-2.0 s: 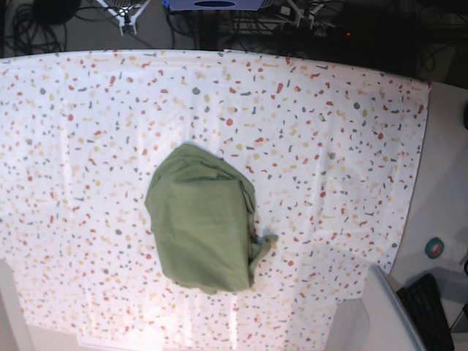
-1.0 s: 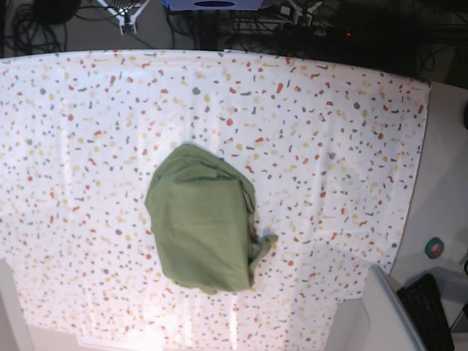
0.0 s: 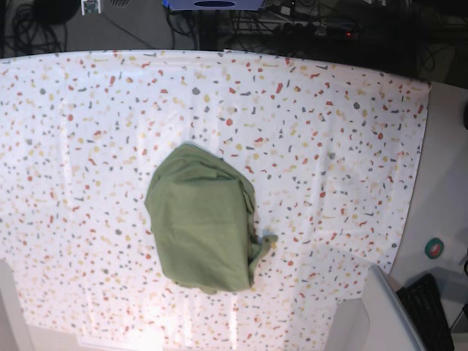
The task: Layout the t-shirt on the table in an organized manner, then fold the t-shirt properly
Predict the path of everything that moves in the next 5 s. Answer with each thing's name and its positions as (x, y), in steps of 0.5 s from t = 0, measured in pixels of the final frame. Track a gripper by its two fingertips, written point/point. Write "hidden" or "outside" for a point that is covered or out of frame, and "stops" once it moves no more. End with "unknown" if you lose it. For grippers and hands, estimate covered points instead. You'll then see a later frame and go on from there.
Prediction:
green t-shirt: (204, 222) (204, 222) (204, 220) (203, 217) (203, 214) (200, 209) (194, 203) (195, 203) (203, 217) (202, 235) (209, 220)
robot's left gripper: outside (367, 61)/(367, 61) (412, 100)/(397, 106) (421, 97)/(407, 103) (369, 121)/(369, 121) (283, 168)/(277, 169) (268, 220)/(243, 224) (252, 227)/(250, 227) (321, 264)/(319, 264) (341, 289)/(339, 289) (351, 278)/(349, 279)
robot's right gripper: outside (113, 88)/(113, 88) (227, 135)/(197, 148) (203, 150)/(179, 164) (187, 144)/(186, 145) (180, 142)/(178, 142) (169, 130)/(168, 131) (152, 137)/(151, 138) (98, 177)/(96, 177) (68, 225)/(66, 226) (84, 203)/(82, 203)

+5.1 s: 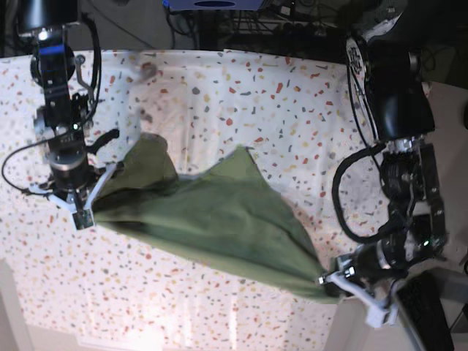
green t-shirt: (210, 217) (203, 209) (203, 211) (203, 211) (203, 211) (203, 211) (205, 207) (197, 197) (171, 221) (152, 304) (125, 307)
robot's left gripper: (328, 288)/(326, 289) (316, 263)/(297, 270) (323, 204)/(302, 208) (281, 160)/(272, 161) (256, 167)/(231, 172) (237, 161)/(236, 161) (249, 155)/(248, 156) (257, 173)/(256, 173) (286, 296)/(285, 296) outside (283, 315)/(281, 315)
robot's right gripper: (82, 218)/(80, 218) (111, 216)/(94, 219) (122, 187)/(83, 193) (91, 173)/(58, 166) (90, 163)/(57, 157) (102, 152)/(70, 147) (121, 184)/(92, 182) (110, 160)/(109, 160) (69, 191)/(68, 191) outside (37, 236)/(36, 236)

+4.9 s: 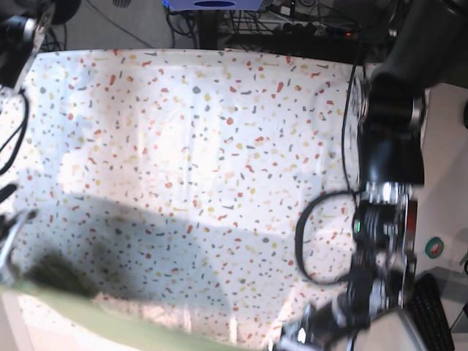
green t-shirt: (117, 322) (158, 248) (170, 196) (165, 175) (169, 211) (180, 229) (193, 242) (201, 250) stops
robot's left gripper: outside (299, 185)/(298, 185) (307, 183)/(305, 183) (311, 108)/(310, 108) (315, 215)/(313, 215) (299, 321)/(298, 322) (329, 291)/(292, 312) (281, 226)/(247, 233) (328, 169)/(296, 172) (294, 214)/(282, 215) (330, 174)/(302, 197)
robot's right gripper: (4, 274)/(3, 274) (101, 155)/(100, 156) (63, 126)/(62, 126) (24, 102)/(23, 102) outside (63, 321)/(62, 321) (52, 270)/(31, 264) (44, 184)/(44, 184) (47, 175)/(47, 175) (52, 173)/(52, 173) (50, 156)/(50, 156)

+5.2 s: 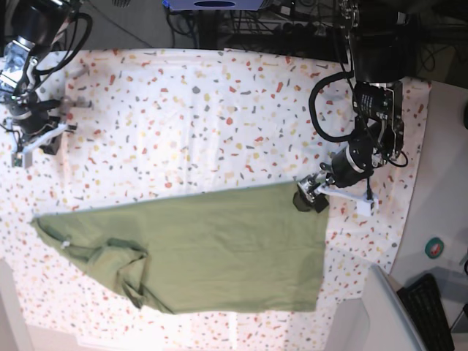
green t-shirt: (201, 250) (222, 231) (245, 206) (250, 200) (252, 200) (229, 187) (207, 183) (193, 193) (187, 197) stops
robot's left gripper: (329, 181)/(302, 204) (320, 164)/(320, 165) (349, 113)/(348, 114) (349, 118)/(348, 118) (353, 119)/(352, 120) (359, 125)/(358, 125) (335, 174)/(334, 174) (313, 198)/(312, 199) (327, 195)/(298, 221) (360, 166)/(329, 185) (343, 189)/(325, 199)
robot's right gripper: (51, 156)/(51, 156) (49, 171)/(49, 171) (82, 155)/(68, 151) (76, 206)/(57, 197) (92, 219)/(75, 208) (77, 194)/(76, 193) (35, 183)/(33, 183) (50, 203)/(48, 202) (38, 230)/(21, 220) (22, 187)/(2, 181) (40, 170)/(21, 165)

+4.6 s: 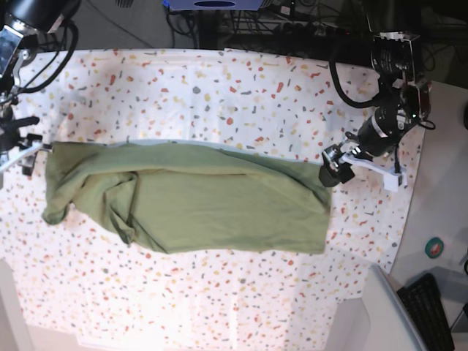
robot's left gripper: (351, 166)/(322, 183) (353, 190)/(336, 199) (342, 197)/(321, 196) (314, 201)/(293, 198) (336, 198)/(315, 198) (336, 211)/(315, 212) (320, 202)/(299, 201) (311, 205)/(310, 205) (308, 199)/(307, 199) (307, 186)/(306, 186) (307, 186)/(306, 186)
robot's right gripper: (28, 175)/(9, 170) (41, 169)/(21, 163) (45, 165)/(26, 160) (45, 166)/(26, 160) (46, 165)/(27, 159) (50, 164)/(31, 158) (50, 164)/(31, 158) (45, 162)/(28, 153) (63, 171)/(47, 164) (56, 159)/(39, 153) (57, 158)/(42, 148)

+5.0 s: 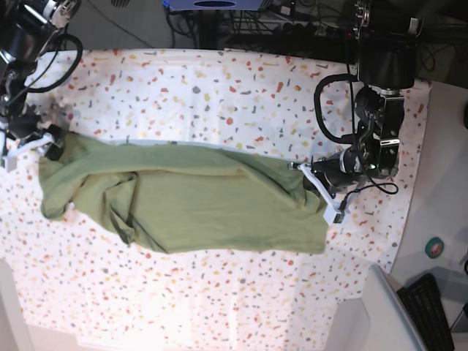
green t-shirt: (184, 195) (176, 211) (168, 227) (143, 333) (149, 264) (153, 220) (157, 208) (156, 192) (154, 187) stops
robot's left gripper: (307, 186)/(306, 186) (319, 184)/(318, 184) (307, 282)/(305, 282) outside (283, 295)/(282, 295) (292, 182)/(291, 182) (312, 162)/(311, 162) (320, 146)/(306, 145) (361, 163)/(331, 163) (279, 173)/(278, 173) (286, 180)/(286, 180)
robot's right gripper: (57, 158)/(42, 148) (51, 134)/(50, 134) outside outside outside (46, 153)/(44, 153) (47, 127)/(45, 127) (38, 102)/(29, 99) (20, 98)/(10, 94) (28, 130)/(28, 130) (37, 161)/(36, 161)

